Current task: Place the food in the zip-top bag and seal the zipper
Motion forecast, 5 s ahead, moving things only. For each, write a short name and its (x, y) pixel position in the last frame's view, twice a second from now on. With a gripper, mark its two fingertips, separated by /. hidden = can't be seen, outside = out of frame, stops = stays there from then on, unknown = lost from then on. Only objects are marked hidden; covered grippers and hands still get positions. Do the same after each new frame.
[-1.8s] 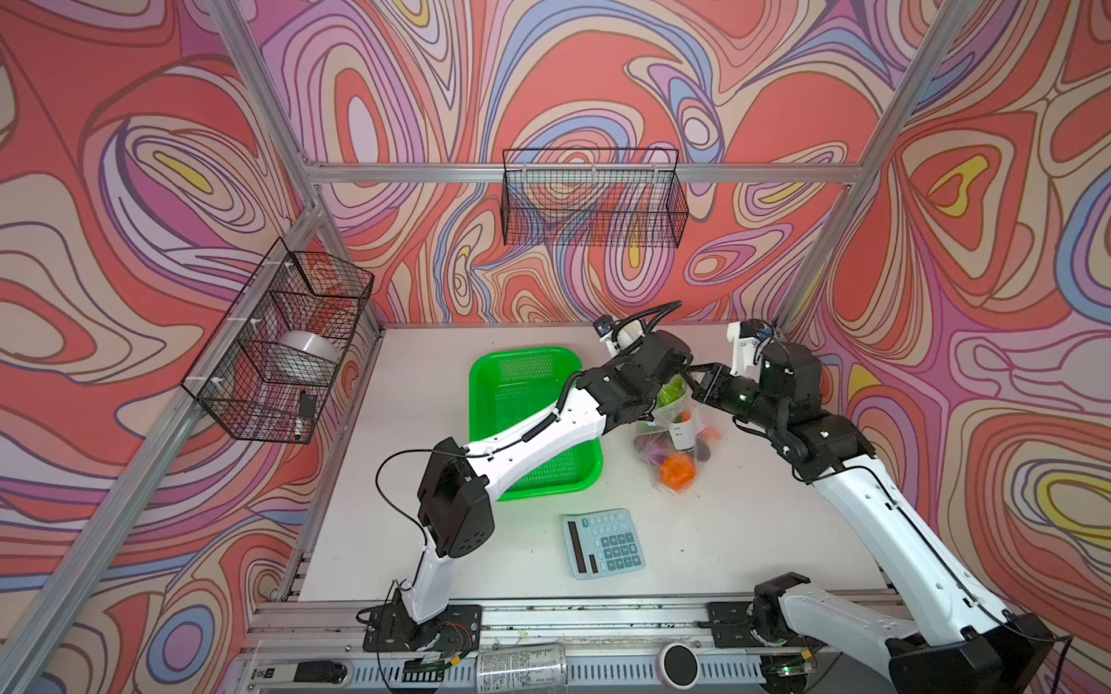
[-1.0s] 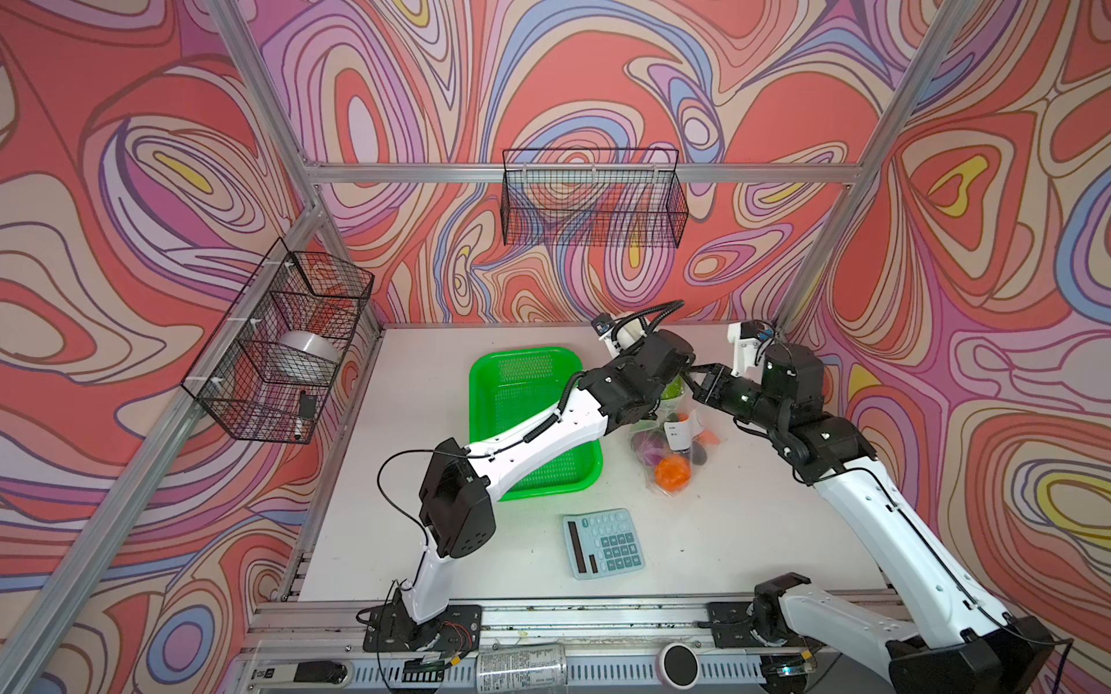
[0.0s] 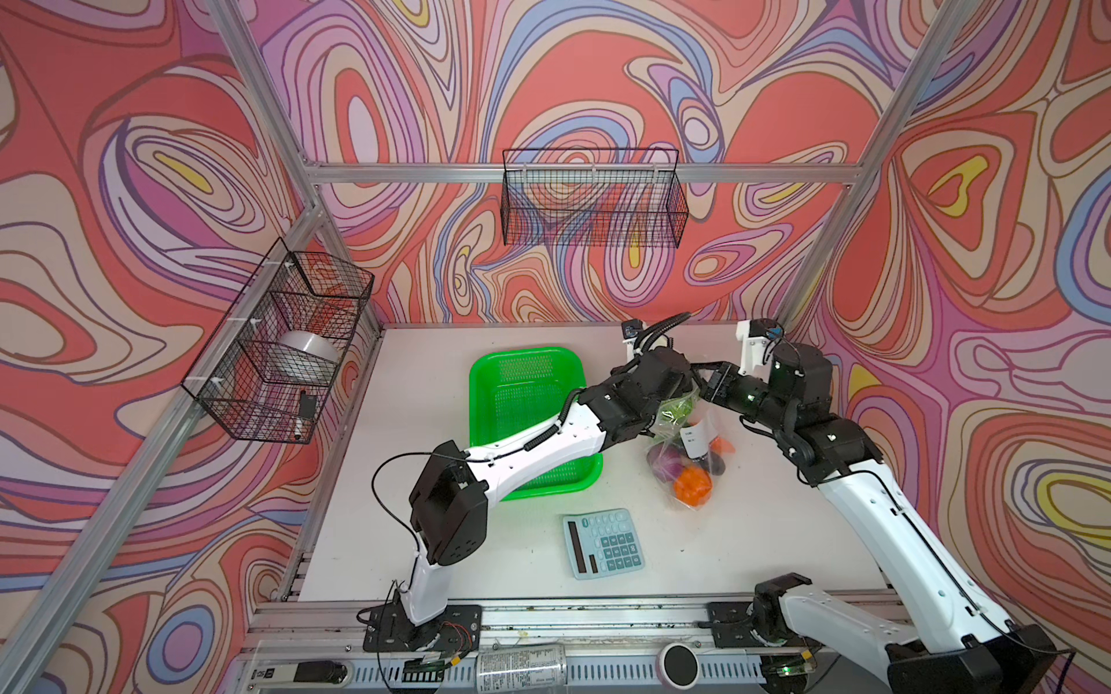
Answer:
clear zip-top bag of vegetables: (687, 442) (682, 440) (680, 438) (664, 413) (669, 409) (659, 414) (663, 417) (665, 422) (663, 425) (656, 402) (649, 379)
napa cabbage: (673, 396) (670, 384) (664, 381) (651, 376) (651, 369) (638, 369) (638, 376) (643, 384) (647, 387) (645, 377) (642, 367)
robot's left gripper: (639, 367)/(682, 359) (644, 363)/(686, 358) (652, 364)/(666, 362) (628, 359)/(643, 358) (614, 354)/(658, 354) (565, 341)/(613, 336) (580, 367)/(605, 362) (598, 385)/(614, 379) (615, 390)/(630, 384) (625, 394)/(626, 394) (624, 331)/(625, 331)
robot's right gripper: (690, 367)/(690, 367) (691, 367)/(691, 367) (684, 371)/(684, 371) (657, 344)/(657, 344) (660, 342)/(660, 342) (661, 350)/(661, 350) (663, 355)/(663, 355) (663, 360)/(663, 360) (665, 363)/(665, 363) (669, 365)/(669, 365) (681, 356)/(681, 356)

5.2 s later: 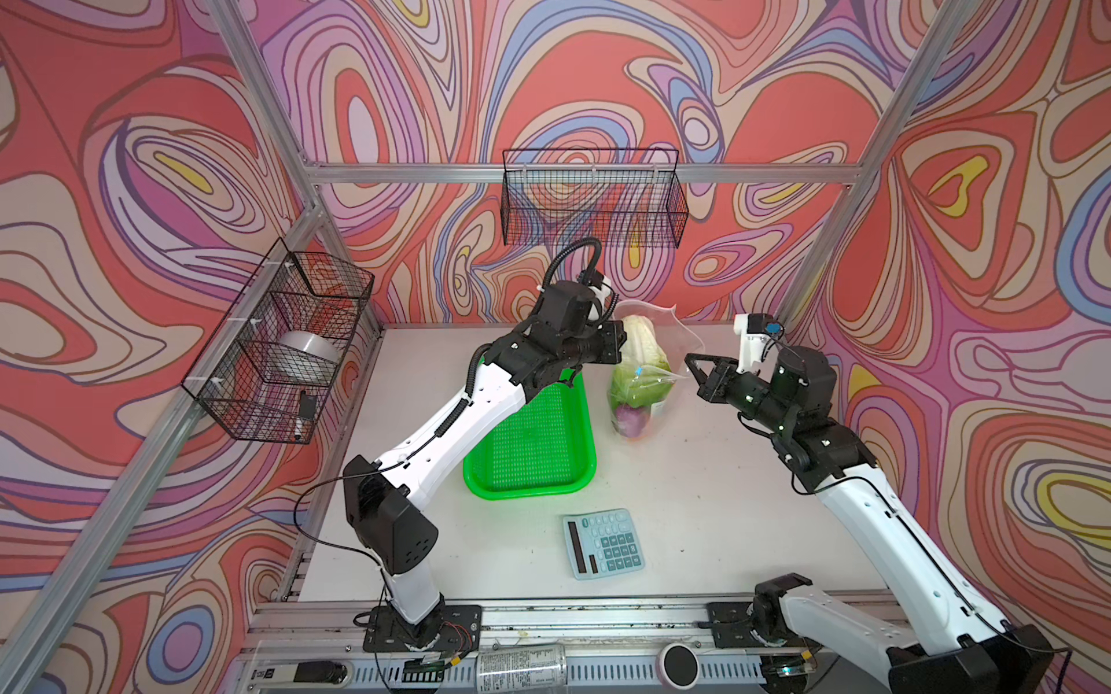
clear zip-top bag of vegetables: (646, 370) (657, 384) (659, 390) (652, 392) (648, 399) (650, 409) (661, 412) stops
napa cabbage: (641, 363) (656, 375) (667, 383) (668, 387) (666, 395) (671, 403) (690, 408) stops
robot's left gripper: (624, 336)/(625, 336) (642, 354)/(643, 354) (671, 330)/(672, 330) (676, 347)/(676, 347) (678, 353)/(678, 353) (656, 343)/(684, 350) (618, 327)/(641, 341) (645, 339)/(654, 349) (666, 343)/(672, 351) (670, 347)/(672, 350) (669, 354)/(669, 354)
robot's right gripper: (687, 357)/(688, 357) (686, 379)/(699, 379) (694, 368)/(717, 354) (680, 402)/(699, 379) (669, 394)/(676, 385) (678, 387)/(678, 387) (682, 355)/(682, 355) (675, 354)/(676, 354) (675, 353)/(675, 353) (675, 353)/(675, 353) (668, 360)/(681, 353)

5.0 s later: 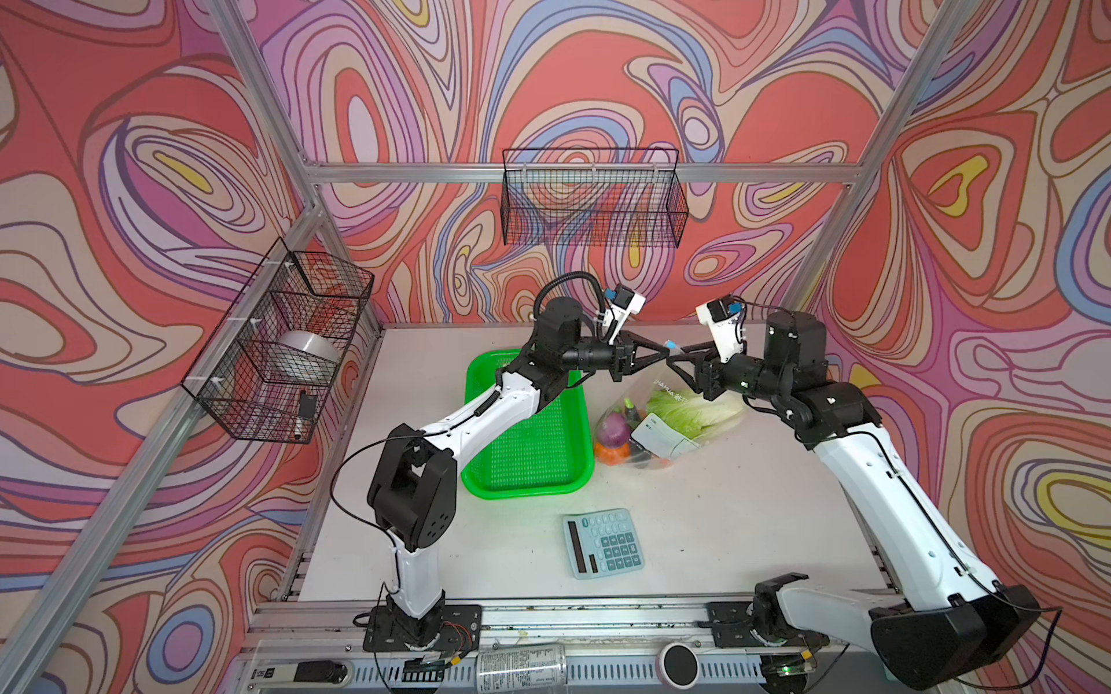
clear zip-top bag of vegetables: (663, 415) (663, 420) (663, 425) (661, 425) (661, 425) (660, 426) (660, 424) (658, 409) (654, 397) (649, 387) (649, 382)
napa cabbage: (694, 413) (692, 419) (689, 425) (687, 425) (687, 425) (685, 428) (683, 427) (677, 420) (667, 414) (656, 406) (651, 401)
robot's left gripper: (669, 354)/(669, 354) (665, 362)/(666, 362) (663, 366)/(664, 366) (663, 366)/(663, 366) (663, 366)/(663, 366) (660, 368)/(661, 369) (656, 366)/(657, 367) (645, 351)/(645, 351) (634, 328)/(635, 328) (610, 317)/(611, 317) (615, 318)/(616, 318)
robot's right gripper: (668, 360)/(681, 353) (665, 354)/(675, 343) (664, 361)/(672, 351) (663, 360)/(668, 354) (660, 361)/(665, 353) (660, 364)/(662, 361) (662, 367)/(664, 364) (669, 365)/(672, 363) (687, 375)/(690, 373) (705, 402)/(709, 400) (700, 403)/(716, 398)

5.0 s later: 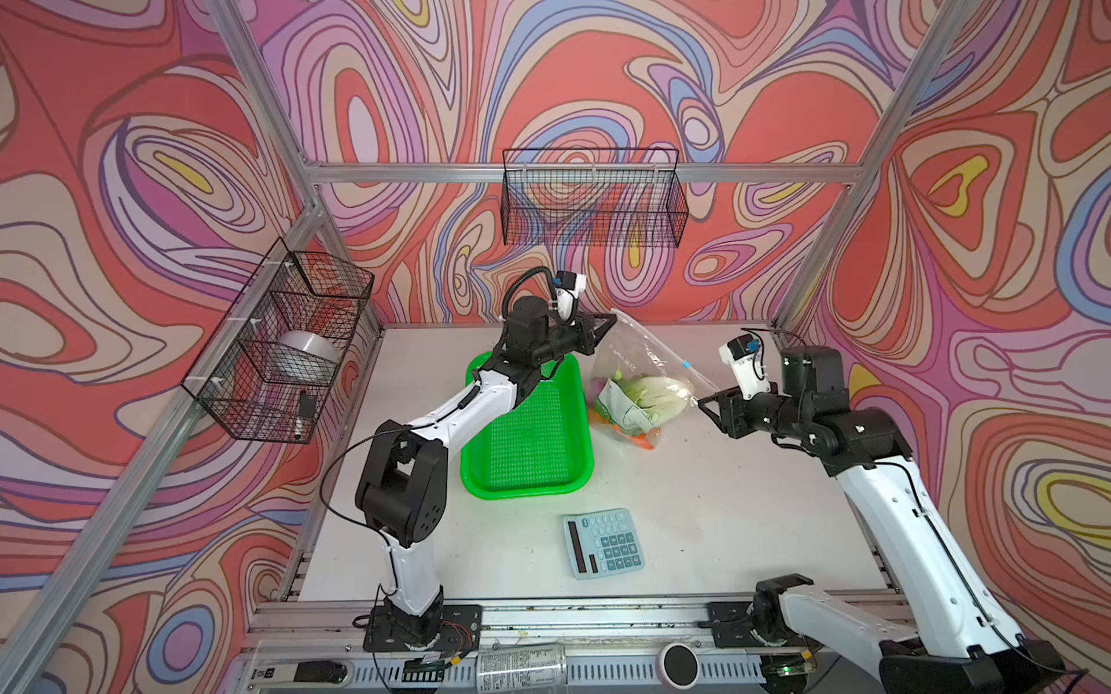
robot's right gripper: (700, 403)/(716, 398) (679, 371)/(693, 362) (682, 368)/(692, 361) (681, 377)/(687, 373) (686, 374)/(688, 372) (689, 378)/(692, 377) (695, 383)/(697, 382) (702, 400)/(705, 399) (707, 408)/(709, 408) (710, 414)/(714, 413) (707, 421)/(720, 418)

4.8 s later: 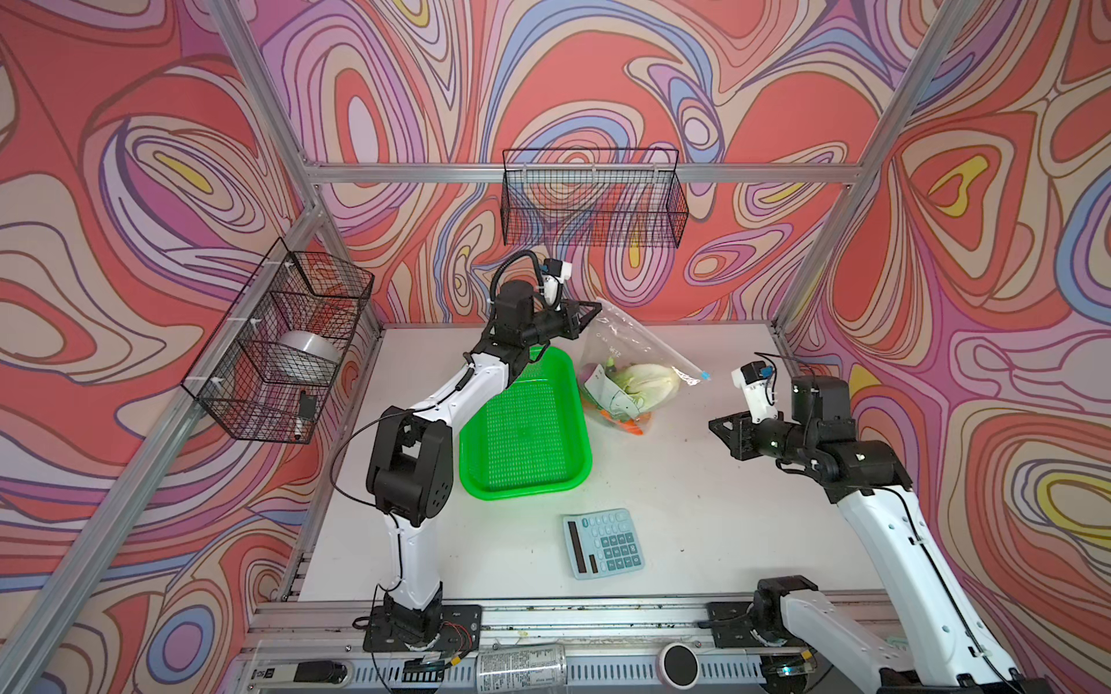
clear zip-top bag of vegetables: (634, 370) (634, 370) (637, 374) (634, 376) (634, 376) (634, 373) (628, 371) (661, 392) (682, 406) stops
napa cabbage: (639, 389) (641, 389) (645, 390) (641, 391) (640, 393) (636, 396) (627, 399) (672, 408) (703, 423) stops
robot's left gripper: (602, 307)/(602, 307) (605, 309)/(606, 309) (608, 318)/(608, 318) (609, 317)/(609, 317) (600, 315)/(614, 318) (529, 317)/(565, 314) (487, 363)/(526, 352) (479, 363)/(520, 352) (419, 400)/(465, 383) (378, 435)/(426, 413) (368, 462)/(413, 437)
robot's right gripper: (710, 425)/(715, 424) (701, 388)/(723, 383) (672, 355)/(689, 348) (651, 357)/(663, 352) (645, 355)/(645, 355) (646, 328)/(646, 328) (639, 347)/(639, 347) (698, 365)/(698, 365) (716, 384)/(731, 387) (728, 361)/(759, 367) (719, 408)/(751, 415)

